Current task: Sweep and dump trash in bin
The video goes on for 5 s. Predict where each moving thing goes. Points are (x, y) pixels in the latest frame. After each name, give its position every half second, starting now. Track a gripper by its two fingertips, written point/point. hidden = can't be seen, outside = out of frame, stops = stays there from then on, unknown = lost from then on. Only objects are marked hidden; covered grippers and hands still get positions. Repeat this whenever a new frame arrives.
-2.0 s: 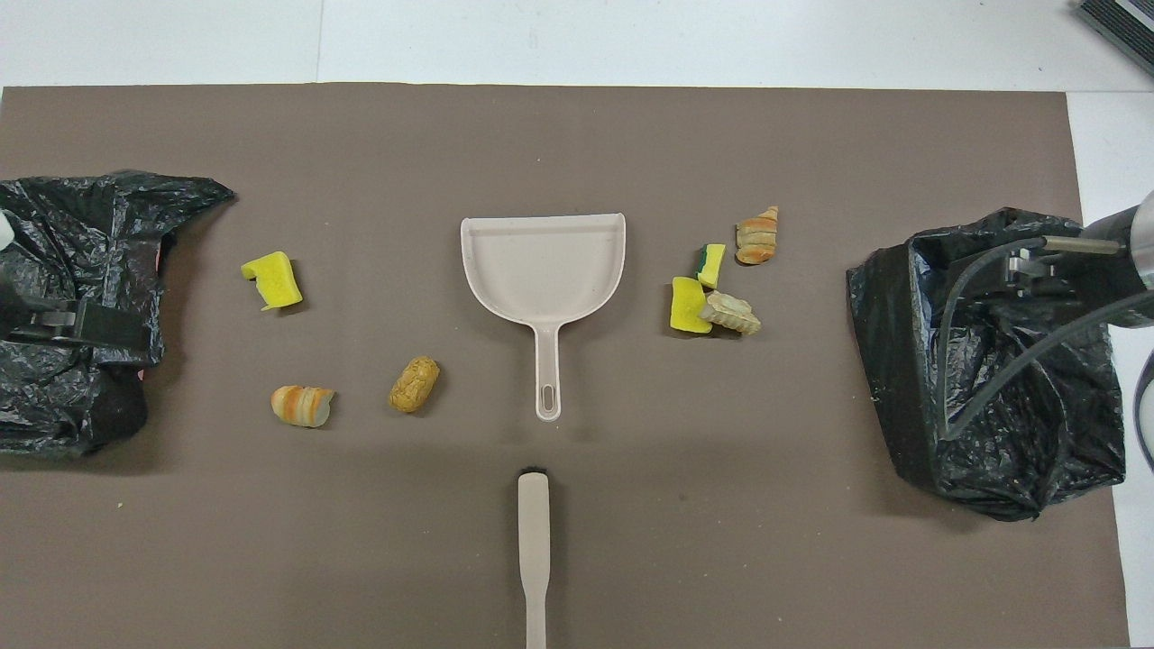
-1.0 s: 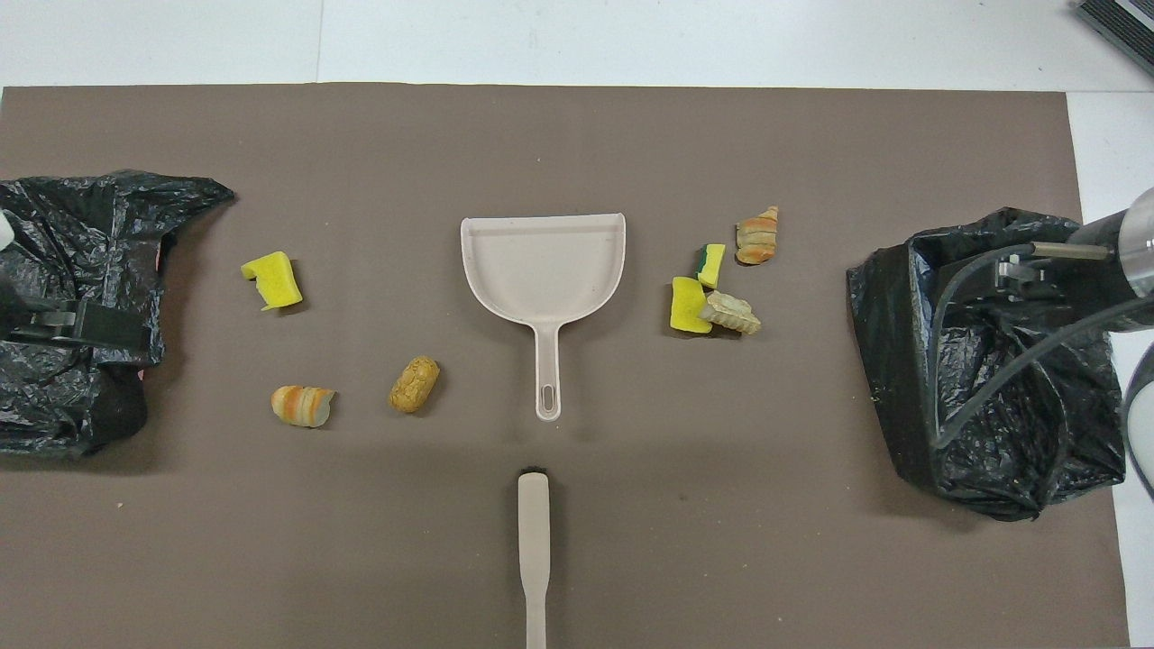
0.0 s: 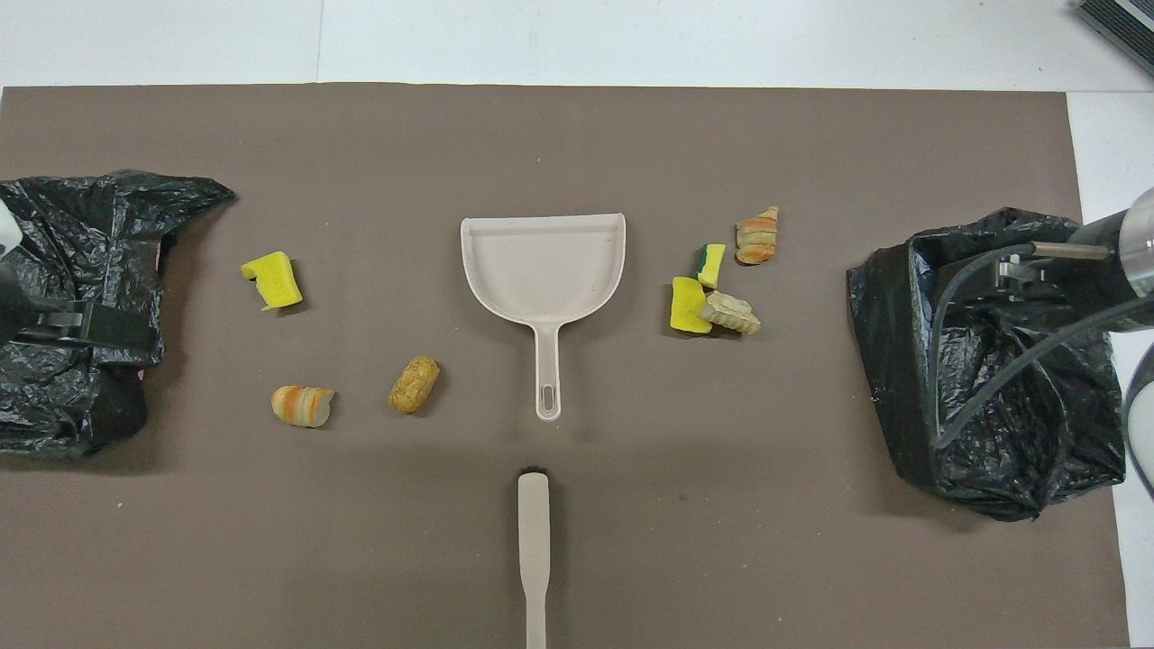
beige dustpan: (545, 288) (545, 288) (545, 288) (545, 288) (545, 288) (545, 288) (545, 288) (545, 288) (545, 288) (534, 288) (531, 266)
beige hand brush: (534, 580) (534, 580) (534, 580) (534, 580) (534, 580) (534, 580) (534, 580) (534, 580) (531, 580) (506, 565) (462, 541)
robot's left gripper: (214, 349)/(115, 334) (354, 430)/(254, 411) (450, 554)/(355, 535) (485, 585)/(400, 566) (537, 608)/(462, 592) (568, 625)/(498, 612) (563, 626)/(505, 619) (559, 635)/(510, 629) (536, 639)/(517, 637) (508, 609)/(488, 610) (460, 580)/(440, 580)
robot's right gripper: (1045, 313)/(943, 301) (1045, 306)/(943, 294) (986, 273)/(890, 266) (792, 269)/(711, 266) (658, 294)/(584, 295) (592, 315)/(522, 319) (582, 342)/(515, 348) (574, 372)/(514, 379) (566, 384)/(531, 389) (560, 384)/(537, 388) (570, 362)/(546, 368)

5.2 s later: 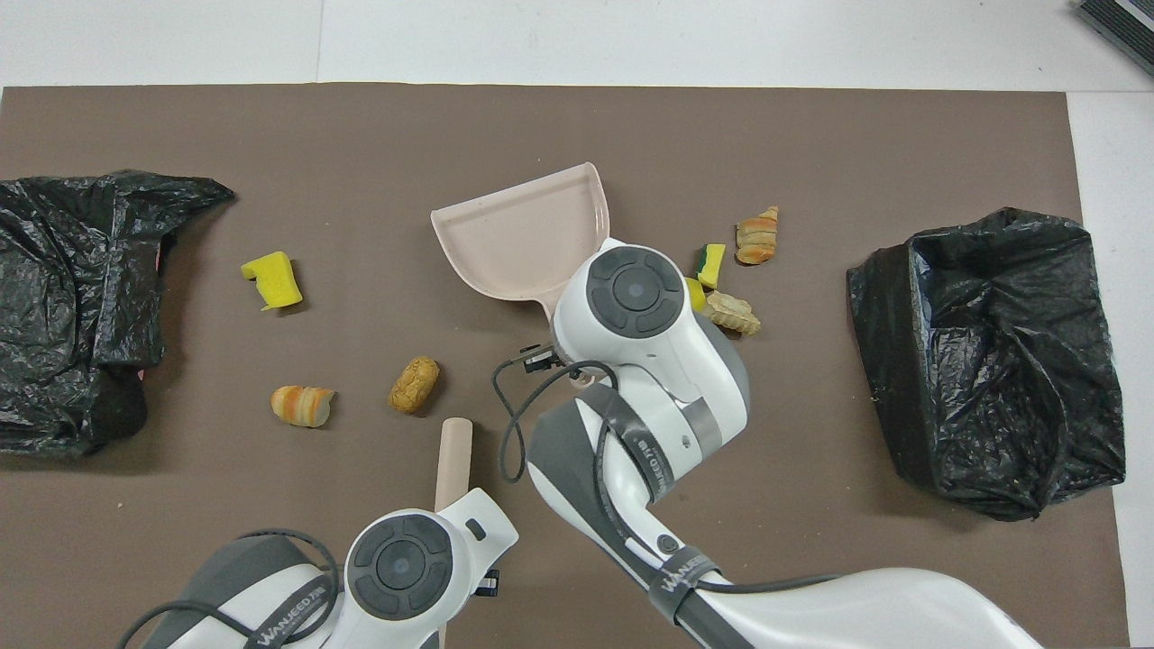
beige dustpan: (532, 254) (539, 254) (544, 284) (563, 323) (567, 343) stops
beige hand brush: (447, 534) (377, 482) (291, 439) (240, 431) (307, 442) (407, 428) (446, 401) (352, 349) (269, 340) (235, 338) (385, 374)
notched yellow sponge piece: (274, 279) (274, 279) (274, 279) (274, 279) (274, 279) (274, 279) (274, 279) (274, 279) (276, 281) (288, 291) (427, 328)
orange-striped bread roll: (303, 406) (303, 406) hidden (310, 406) (351, 406) (445, 405) (519, 397) stops
brown oval bun: (415, 384) (415, 384) (415, 384) (415, 384) (421, 384) (460, 375) (525, 350) stops
robot's left gripper: (448, 579)/(428, 578) (366, 510)/(345, 511) (255, 470)/(233, 476) (259, 484)/(238, 490) (341, 484)/(321, 488) (472, 465)/(454, 467) (454, 423)/(435, 427) (304, 380)/(285, 386) (199, 373)/(178, 376) (280, 389)/(261, 388) (429, 424)/(411, 424)
robot's right gripper: (592, 342)/(569, 351) (630, 323)/(615, 341) (664, 317)/(659, 339) (679, 315)/(680, 338) (670, 321)/(672, 344) stops

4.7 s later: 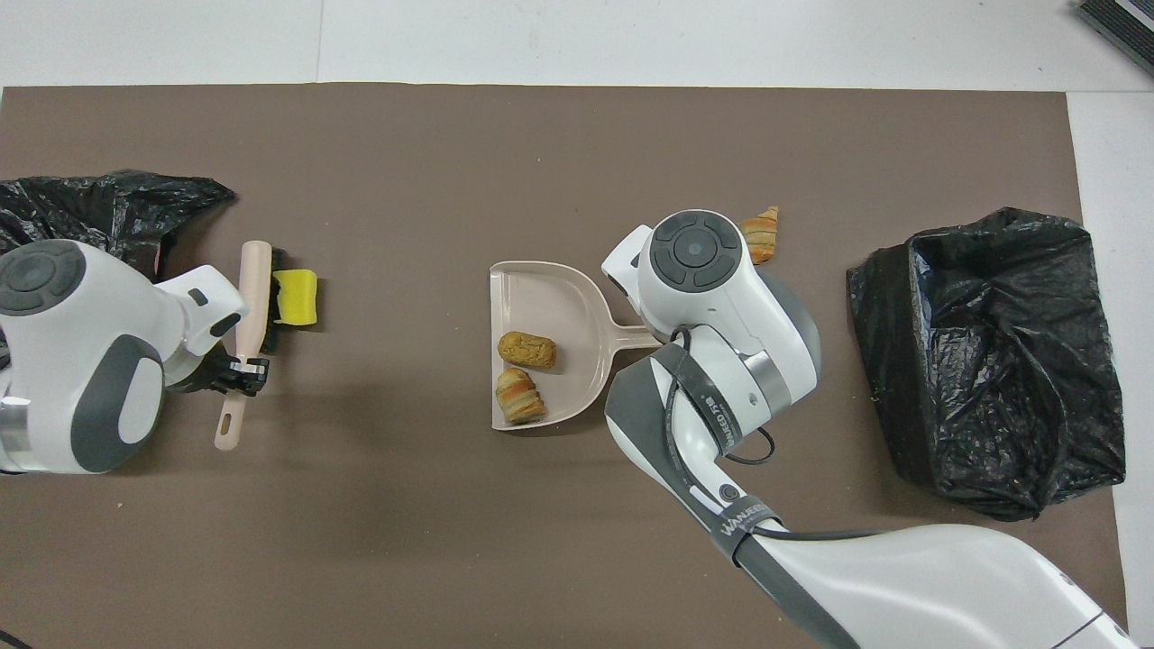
beige dustpan: (566, 344) (564, 340) (562, 337) (561, 335) (568, 324) (580, 300) (709, 242) (894, 258) (1001, 306) (1090, 348) (1106, 364)
beige hand brush: (245, 341) (453, 390) (434, 381) (412, 373) (405, 377) (420, 392) (496, 490) (516, 516) stops
notched yellow sponge piece: (296, 297) (493, 342) (499, 333) (505, 327) (515, 315) (526, 291) (649, 231) (840, 249) (951, 297) (1042, 339) (1045, 352)
orange-striped bread roll: (519, 397) (519, 392) (535, 383) (545, 377) (551, 366) (560, 345) (676, 296) (849, 319) (963, 364) (1058, 404) (1066, 419)
brown oval bun: (526, 350) (537, 351) (558, 346) (572, 343) (578, 333) (590, 313) (718, 261) (901, 283) (1016, 327) (1108, 365) (1107, 377)
robot's left gripper: (336, 396)/(317, 396) (481, 444)/(463, 444) (487, 444)/(468, 445) (416, 411)/(398, 415) (424, 417)/(405, 421) (452, 450)/(433, 453) (513, 533)/(494, 536) (533, 553)/(507, 559) (500, 458)/(435, 486) (401, 371)/(329, 395) (284, 336)/(203, 347)
robot's right gripper: (671, 325)/(672, 348) (670, 324)/(671, 347) (669, 323)/(670, 346) (666, 319)/(667, 342) (669, 312)/(670, 335) (706, 284)/(704, 307) (837, 254)/(834, 280) (1033, 281)/(1031, 309) outside outside outside

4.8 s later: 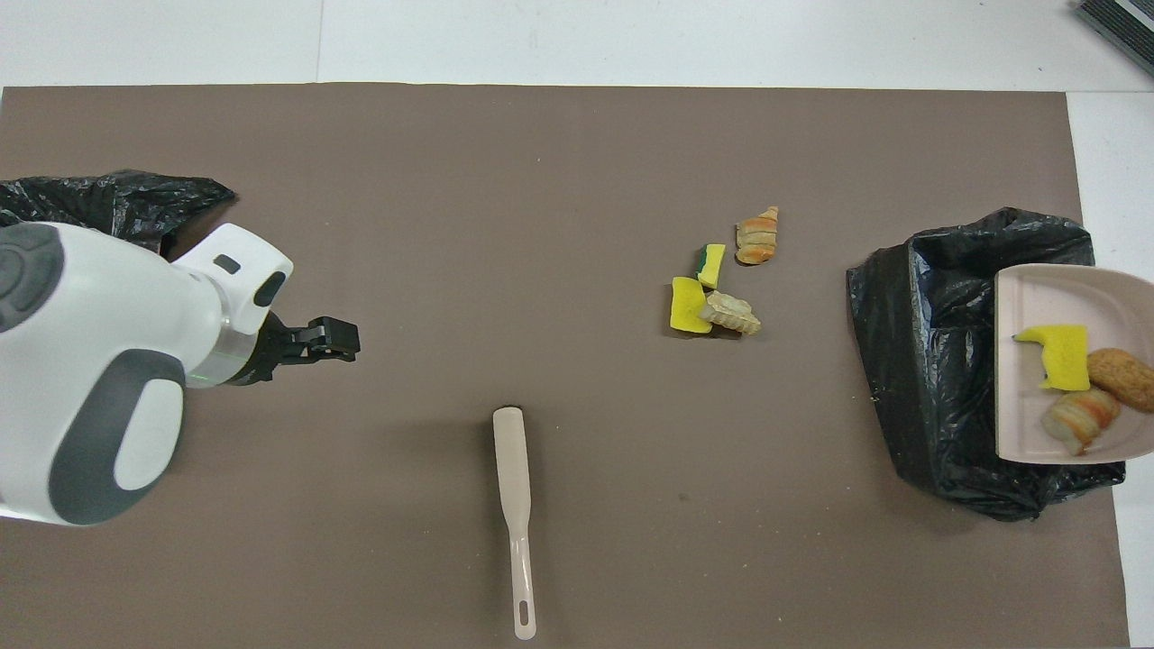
beige dustpan: (1107, 364) (1103, 364) (1104, 363) (1131, 350) (1133, 337) (947, 242) (752, 146) (683, 137) (599, 154) (497, 230) (487, 250)
notched yellow sponge piece: (1058, 355) (1014, 346) (973, 336) (963, 323) (963, 323) hidden hidden hidden (963, 323) stops
orange-striped bread roll: (1080, 420) (1033, 418) (994, 417) stops
brown oval bun: (1123, 379) (1070, 375) (1015, 376) (965, 398) (963, 398) hidden hidden (963, 398) stops
robot's left gripper: (311, 340)/(233, 356) (242, 343)/(155, 343) (196, 342)/(101, 340) (193, 337)/(98, 335) (190, 338)/(93, 336) (142, 336)/(43, 335) (140, 336)/(41, 335) (140, 336)/(41, 335) (140, 336)/(40, 334) (130, 339)/(28, 331) (124, 340)/(21, 331)
robot's right gripper: outside outside outside outside outside (1083, 226)/(1067, 257) (830, 238)/(806, 257) (686, 242)/(660, 245) (564, 273)/(539, 274) (505, 325)/(481, 326) (506, 338)/(483, 339)

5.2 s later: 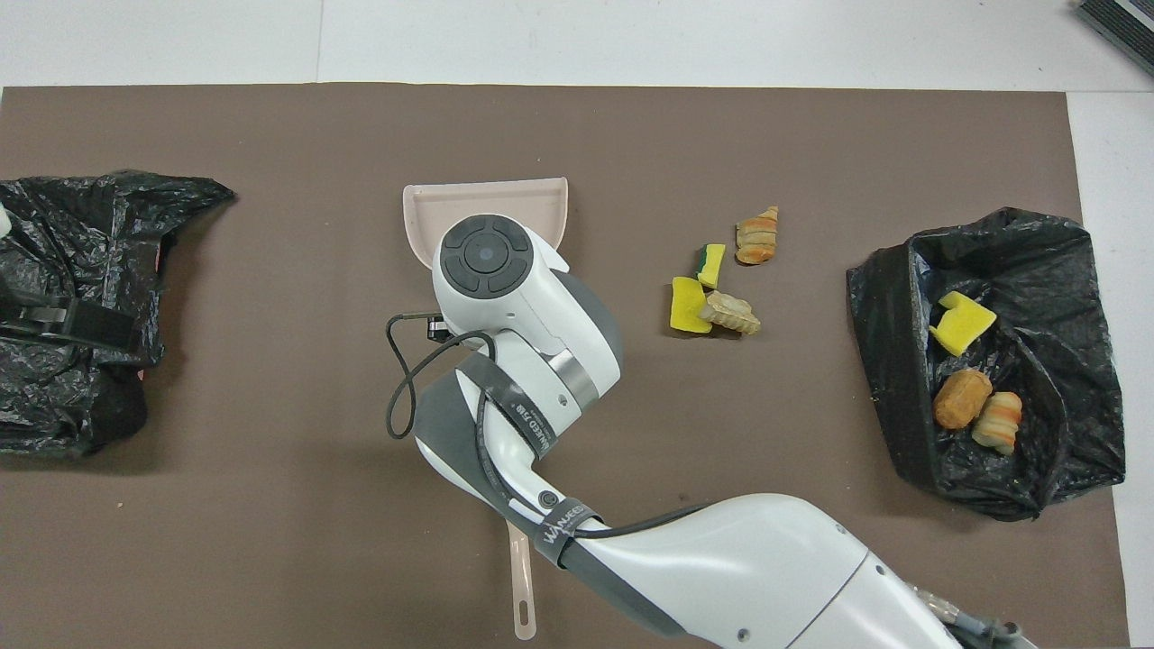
beige dustpan: (487, 252) (495, 244) (496, 243) (496, 243) (496, 243) (496, 243) (496, 243) (496, 243) (494, 240) (484, 220) (477, 221)
beige hand brush: (516, 516) (516, 516) (516, 516) (516, 516) (516, 516) (516, 516) (516, 516) (516, 516) (515, 513) (524, 494) (595, 459)
robot's left gripper: (123, 340)/(21, 331) (123, 340)/(21, 331) (123, 340)/(20, 331) (188, 328)/(86, 315) (320, 272)/(231, 265) (452, 266)/(377, 265) (535, 305)/(468, 305) (528, 311)/(481, 314) (518, 320)/(496, 321) (477, 292)/(454, 292) (431, 312)/(410, 300)
robot's right gripper: (513, 334)/(489, 335) (549, 309)/(495, 308) (569, 317)/(496, 317) (566, 439)/(492, 445) (555, 550)/(483, 558) (565, 580)/(495, 588) (549, 596)/(497, 602) (545, 592)/(502, 598) (533, 588)/(514, 591) (545, 558)/(525, 560) (691, 492)/(670, 491)

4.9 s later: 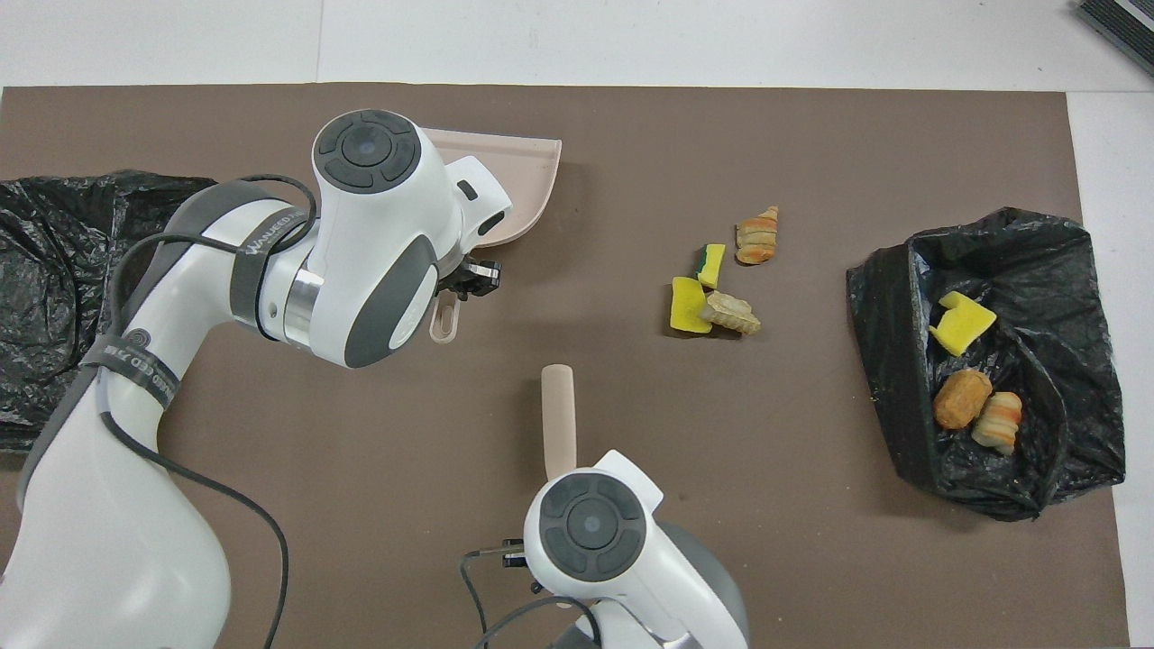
beige dustpan: (472, 207) (503, 291) (531, 321) (559, 351) (563, 357) (563, 355) (555, 350) (550, 348) (550, 348) (557, 342) (567, 335)
beige hand brush: (561, 480) (762, 359) (729, 369) (697, 378) (663, 381) (671, 352) (765, 297) (845, 272) (835, 271) (735, 311) (629, 363)
yellow sponge block: (689, 305) (687, 304) (657, 295) (628, 286) (597, 290) (568, 309) (545, 324) (538, 321) (540, 321) (554, 344) (570, 374)
small yellow sponge scrap: (710, 265) (709, 265) (697, 259) (684, 253) (677, 256) (684, 248) (694, 238) (694, 238) (694, 238) (637, 266) (564, 306)
pale ridged pastry: (730, 314) (728, 313) (694, 309) (661, 305) (641, 303) (649, 280) (665, 258) (665, 258) (665, 258) (612, 286) (543, 324)
orange croissant piece: (757, 236) (757, 236) (757, 236) (757, 236) (757, 236) (757, 236) (757, 236) (757, 236) (755, 238) (680, 283) (588, 342)
robot's left gripper: (436, 305)/(414, 295) (415, 352)/(401, 334) (447, 376)/(436, 355) (472, 405)/(463, 383) (480, 404)/(472, 382) (480, 393)/(471, 371) (457, 401)/(447, 379) (459, 400)/(449, 379) (462, 402)/(452, 381) (464, 396)/(454, 375) (480, 382)/(471, 361)
robot's right gripper: (666, 511)/(645, 510) (778, 432)/(757, 431) (791, 436)/(772, 434) (698, 440)/(679, 440) (639, 456)/(620, 458) (669, 436)/(649, 439) (821, 349)/(802, 357) (896, 320)/(879, 328) (804, 325)/(788, 333) (698, 373)/(682, 382) (669, 427)/(652, 436)

